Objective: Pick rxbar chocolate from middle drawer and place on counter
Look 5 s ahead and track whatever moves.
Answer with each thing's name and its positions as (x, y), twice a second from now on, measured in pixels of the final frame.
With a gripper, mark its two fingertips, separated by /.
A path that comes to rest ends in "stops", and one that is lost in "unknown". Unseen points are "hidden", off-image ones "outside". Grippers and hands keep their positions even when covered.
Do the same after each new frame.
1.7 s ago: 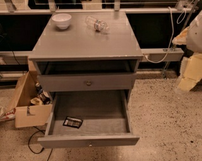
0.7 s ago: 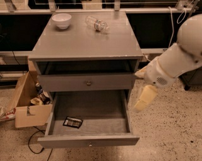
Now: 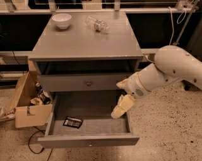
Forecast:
white gripper with yellow fingers: (113, 117)/(116, 85) (112, 118)/(116, 86) (108, 122)/(112, 92) (103, 128)/(105, 100) (95, 129)/(99, 102) (89, 127)/(93, 101) (84, 126)/(89, 101) (77, 128)/(84, 104) (71, 130)/(80, 108) (67, 132)/(77, 110) (67, 129)/(76, 111)

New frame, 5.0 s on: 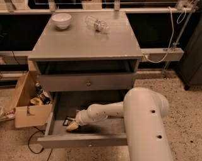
black rxbar chocolate bar: (73, 122) (74, 121) (75, 121) (77, 119) (83, 111) (90, 104) (94, 104) (96, 104) (96, 96) (96, 85) (97, 75)
white gripper with yellow fingers: (67, 129)/(76, 111) (68, 125)/(75, 112) (70, 124)/(74, 114) (71, 122)/(75, 113) (78, 114)/(81, 105) (85, 107)/(87, 98) (88, 107)/(90, 98) (90, 107)/(91, 98) (90, 100)/(91, 90) (90, 89)/(91, 78) (91, 80)/(91, 67)

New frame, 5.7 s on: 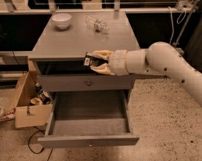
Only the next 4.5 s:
black rxbar chocolate bar: (98, 63) (104, 48) (112, 37) (116, 36) (118, 39) (114, 39) (111, 39) (108, 40) (107, 42) (105, 44)
white gripper with yellow fingers: (91, 67)/(92, 54) (97, 52)/(100, 40) (106, 40)/(111, 29) (110, 38)/(116, 29) (112, 39)/(118, 31) (109, 39)/(114, 32) (105, 39)/(110, 32) (102, 40)/(108, 31) (100, 43)/(110, 28) (98, 47)/(111, 25)

